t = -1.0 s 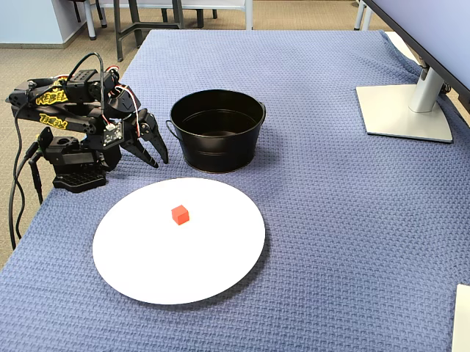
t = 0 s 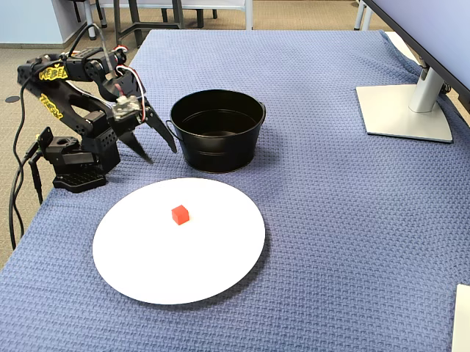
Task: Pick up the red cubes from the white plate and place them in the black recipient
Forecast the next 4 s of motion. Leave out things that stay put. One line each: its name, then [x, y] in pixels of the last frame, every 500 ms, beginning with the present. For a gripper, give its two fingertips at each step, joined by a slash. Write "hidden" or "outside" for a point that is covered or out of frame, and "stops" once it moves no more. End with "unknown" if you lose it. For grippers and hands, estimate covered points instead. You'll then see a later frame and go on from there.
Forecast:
red cube: [180, 215] [180, 215] [180, 215] [179, 215] [175, 209] [178, 160] [199, 116] [207, 128] [208, 130]
black robot gripper: [153, 164]/[175, 152] [163, 196]/[184, 183] [171, 209]/[193, 194] [168, 219]/[191, 205] [169, 214]/[183, 206] [170, 164]/[187, 157] [186, 107]/[208, 93] [180, 115]/[203, 100] [171, 139]/[183, 131]

